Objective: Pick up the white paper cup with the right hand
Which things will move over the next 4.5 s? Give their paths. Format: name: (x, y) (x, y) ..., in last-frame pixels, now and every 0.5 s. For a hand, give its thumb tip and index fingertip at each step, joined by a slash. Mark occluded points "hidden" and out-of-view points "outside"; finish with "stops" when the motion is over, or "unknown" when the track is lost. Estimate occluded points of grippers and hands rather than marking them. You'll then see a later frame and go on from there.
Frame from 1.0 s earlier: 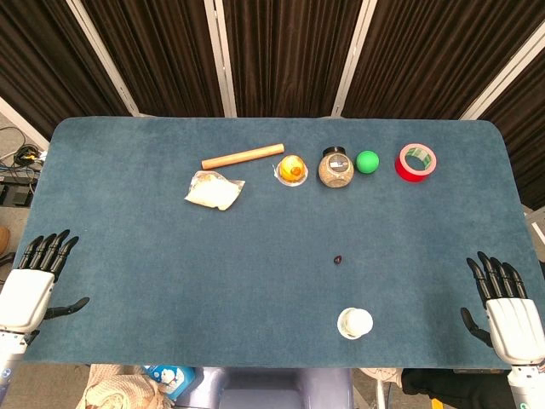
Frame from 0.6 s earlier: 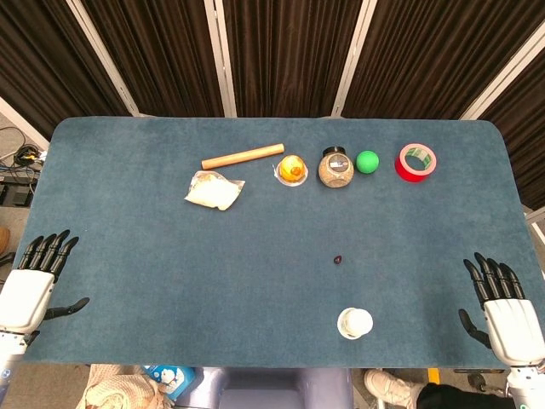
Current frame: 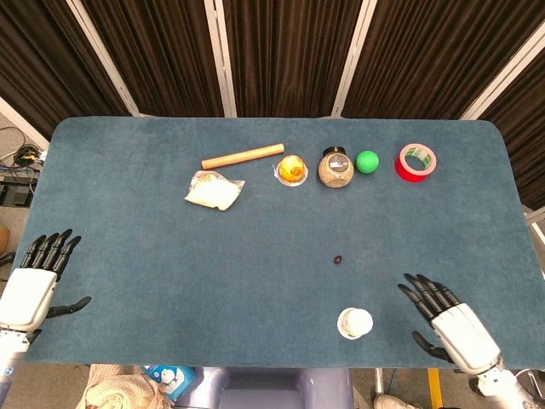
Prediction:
white paper cup: (355, 323) (355, 323) (355, 323) (355, 323) (356, 333) (353, 310) (348, 279) (343, 262) (341, 254) (338, 251)
right hand: (414, 332)/(399, 285) (387, 345)/(362, 302) (374, 347)/(348, 304) (366, 344)/(341, 308) (359, 343)/(347, 322) (358, 322)/(347, 299) (350, 290)/(342, 268) (344, 272)/(335, 250) (345, 269)/(334, 241) (356, 273)/(338, 233)

